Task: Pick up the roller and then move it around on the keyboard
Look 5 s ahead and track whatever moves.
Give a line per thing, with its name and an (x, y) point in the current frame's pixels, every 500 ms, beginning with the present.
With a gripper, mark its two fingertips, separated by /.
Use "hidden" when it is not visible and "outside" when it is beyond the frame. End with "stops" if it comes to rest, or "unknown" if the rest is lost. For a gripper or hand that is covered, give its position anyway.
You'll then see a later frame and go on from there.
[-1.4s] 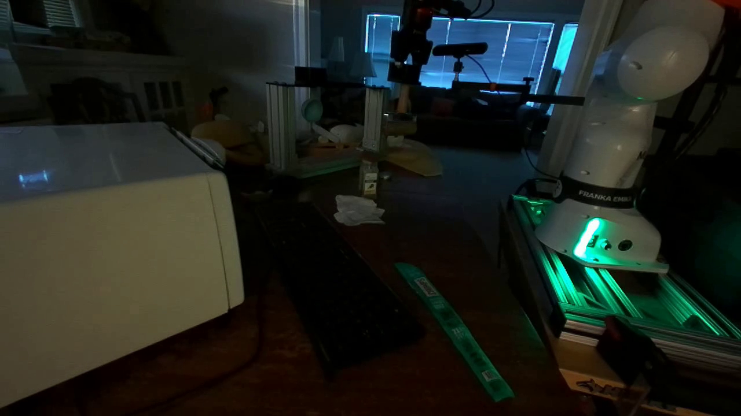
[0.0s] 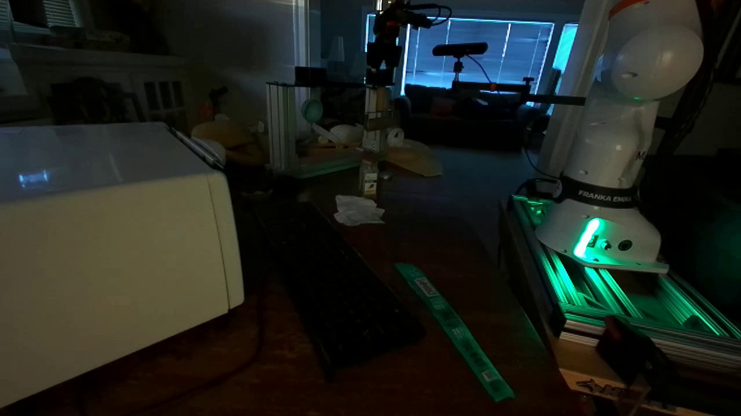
roller with black grip block: (377, 102) (374, 101) (370, 101) (365, 101) (361, 100) stops
gripper: (387, 82)/(377, 82) (383, 82)/(373, 83) (381, 81)/(369, 82) (376, 84)/(364, 83) (370, 83)/(358, 83) (369, 83)/(357, 83) (369, 83)/(355, 82) (370, 80)/(352, 79) (383, 60)/(365, 59) (398, 44)/(380, 41) (400, 41)/(384, 38)

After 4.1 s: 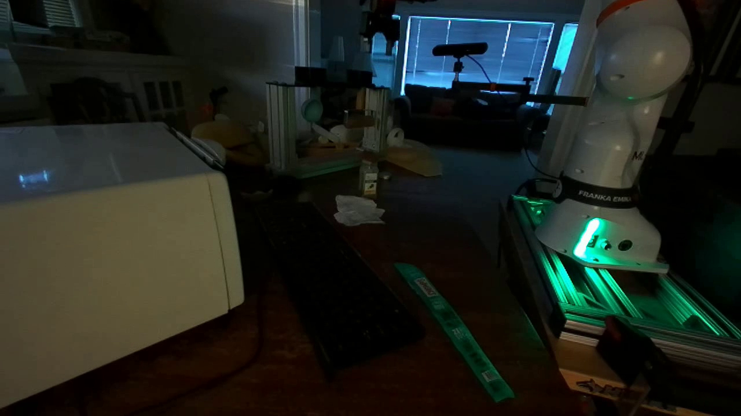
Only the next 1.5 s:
gripper: (389, 55)/(371, 53) (400, 43)/(382, 39) stops

